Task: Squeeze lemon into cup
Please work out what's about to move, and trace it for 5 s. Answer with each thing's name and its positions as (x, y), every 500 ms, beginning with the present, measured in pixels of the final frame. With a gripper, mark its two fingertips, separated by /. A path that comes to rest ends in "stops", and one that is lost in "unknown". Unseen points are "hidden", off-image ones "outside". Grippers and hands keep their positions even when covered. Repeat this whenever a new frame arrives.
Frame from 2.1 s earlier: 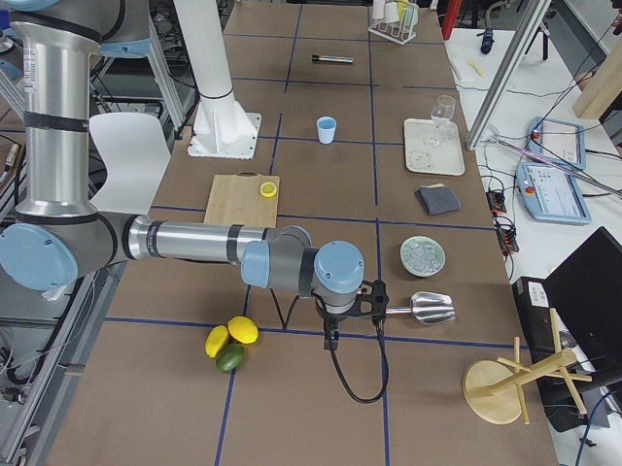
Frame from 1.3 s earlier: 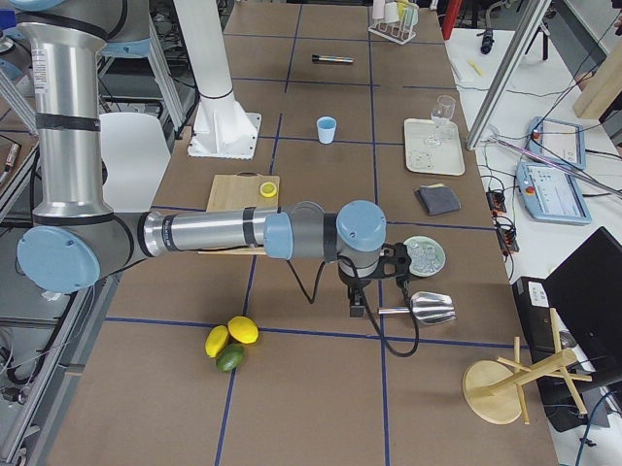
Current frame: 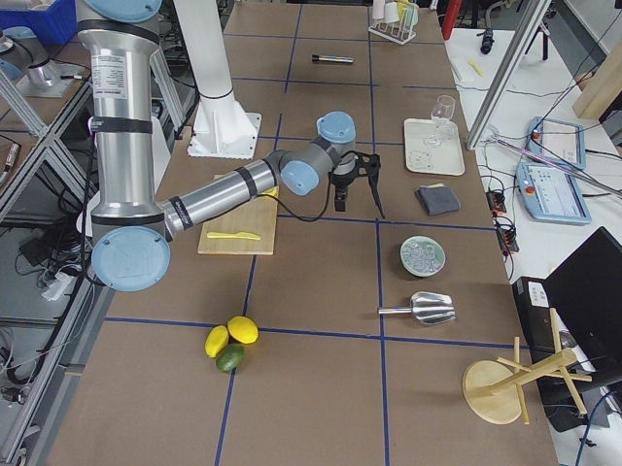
robot's right gripper: (347, 186)/(344, 211) (308, 166)/(304, 187) (279, 168)/(277, 187) (273, 175)/(271, 194) (270, 178)/(268, 196) (267, 180)/(265, 198) (265, 181)/(264, 199) (265, 182)/(264, 200) (265, 183)/(264, 198) stops

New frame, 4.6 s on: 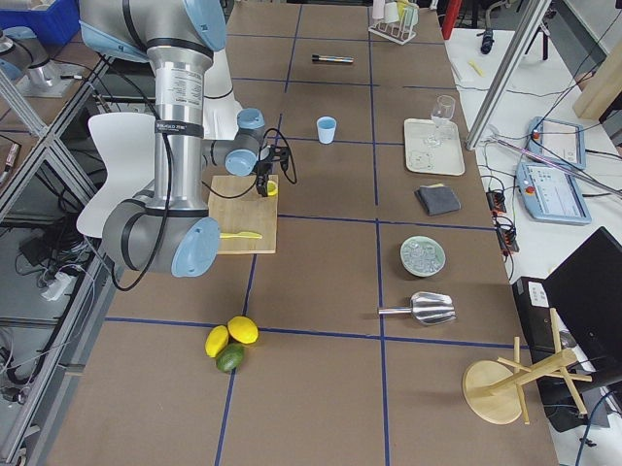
lemon slice: (270, 186) (271, 184) (271, 181) (272, 174) (275, 162) (300, 140) (324, 119) hidden hidden hidden hidden
robot's right gripper: (266, 184)/(265, 196) (268, 183)/(267, 194) (268, 181)/(267, 189) (263, 173)/(262, 182) (274, 154)/(272, 164) (306, 125)/(304, 135) (327, 109)/(325, 117) (327, 110)/(324, 118) (323, 112)/(321, 120) (324, 109)/(320, 121) (332, 114)/(327, 128)

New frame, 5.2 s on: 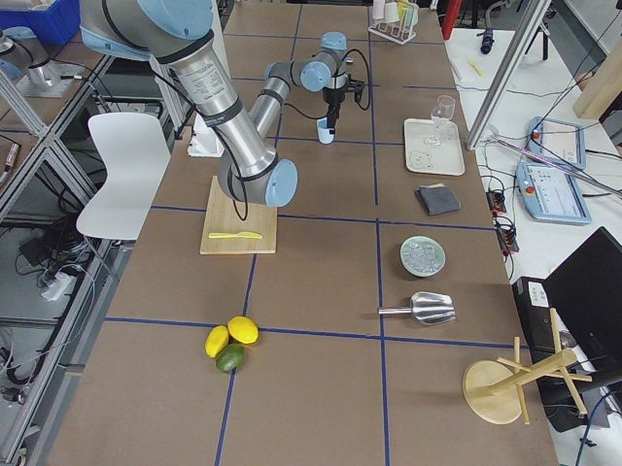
metal muddler with black tip: (332, 59) (332, 59) (332, 59) (332, 59) (332, 59) (332, 59) (333, 59) (334, 58) (335, 57) (344, 53) (356, 47)
robot's left gripper: outside outside (348, 17)/(347, 26) (346, 33)/(345, 42) (344, 44)/(343, 53) (339, 51)/(338, 60) (339, 54)/(337, 63) (339, 57)/(338, 63) (340, 58)/(340, 60) (351, 51)/(350, 54) (368, 41)/(367, 44)
robot's right gripper: (336, 121)/(333, 136) (350, 143)/(351, 160) (356, 165)/(358, 186) (356, 187)/(359, 211) (356, 190)/(359, 215) (358, 190)/(362, 215) (359, 188)/(363, 213) (360, 187)/(363, 212) (360, 186)/(363, 211) (359, 184)/(362, 209) (353, 198)/(356, 224)

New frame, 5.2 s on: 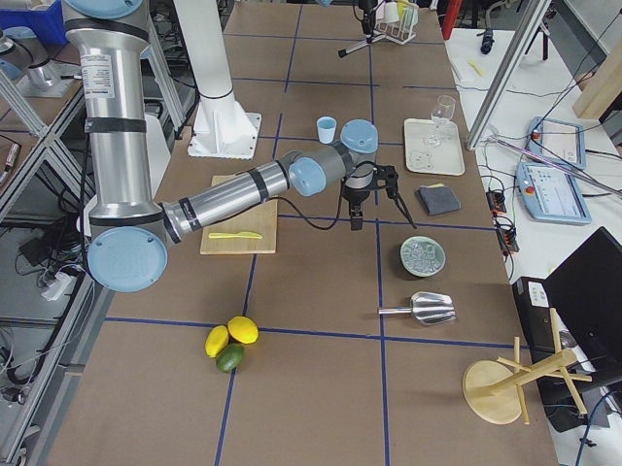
metal muddler with black tip: (361, 45) (358, 51) (350, 65) (342, 80) (340, 89) (340, 94) (339, 99) (339, 104) (339, 102) stops
robot's left gripper: (369, 41)/(368, 43) (366, 46)/(364, 47) (360, 54)/(357, 55) (347, 70)/(344, 71) (347, 79)/(344, 80) (348, 83)/(345, 84) (348, 90)/(346, 92) (345, 95)/(342, 97) (340, 103)/(337, 105) (339, 106)/(336, 107) (343, 91)/(340, 92)
robot's right gripper: (351, 205)/(354, 230) (349, 237)/(355, 264) (350, 269)/(357, 299) (346, 286)/(352, 318) (344, 283)/(350, 316) (344, 283)/(350, 316) (345, 281)/(351, 314) (346, 281)/(352, 314) stops

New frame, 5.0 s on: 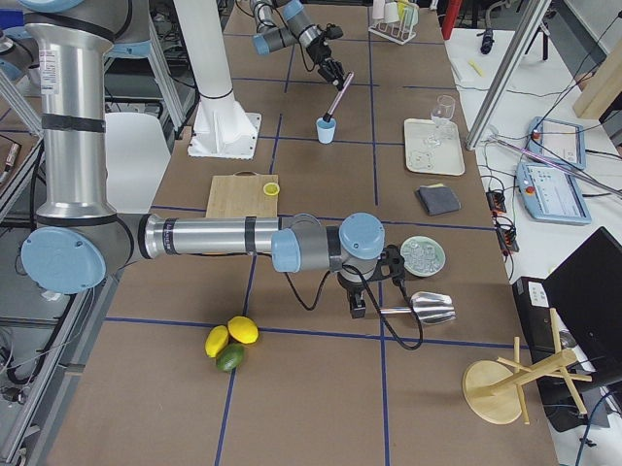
metal muddler with black tip: (338, 97) (352, 67) (357, 46) (345, 44) (333, 43) (332, 49) (331, 54) (330, 59) stops
robot's left gripper: (343, 90)/(340, 91) (360, 59)/(356, 60) (365, 36)/(363, 37) (350, 35)/(349, 36) (337, 40)/(338, 43) (334, 52)/(333, 55) (335, 57)/(335, 60) (337, 58)/(337, 62) (343, 48)/(342, 60) (364, 16)/(363, 27) outside
robot's right gripper: (347, 276)/(354, 309) (347, 274)/(354, 307) (344, 270)/(350, 303) (340, 271)/(346, 304) (339, 274)/(345, 307) (339, 278)/(344, 311) (339, 279)/(345, 313) (340, 280)/(345, 314) (339, 285)/(344, 319) stops

